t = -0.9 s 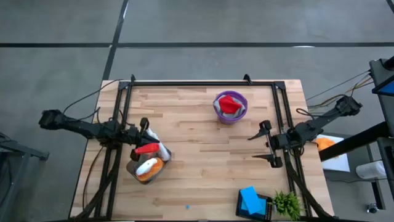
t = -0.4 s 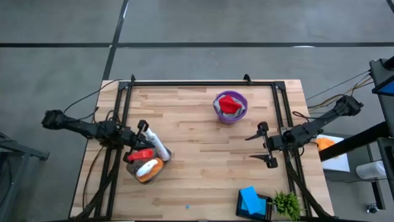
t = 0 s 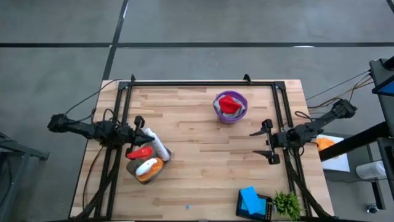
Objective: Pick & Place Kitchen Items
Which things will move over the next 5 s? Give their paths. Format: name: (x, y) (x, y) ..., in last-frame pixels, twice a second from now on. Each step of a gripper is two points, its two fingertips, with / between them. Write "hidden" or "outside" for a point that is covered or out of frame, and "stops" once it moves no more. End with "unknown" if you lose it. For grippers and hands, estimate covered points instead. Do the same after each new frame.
robot's left gripper: (155, 140)/(155, 140) (154, 136)/(154, 136) (155, 134)/(155, 134) (155, 126)/(155, 126) stops

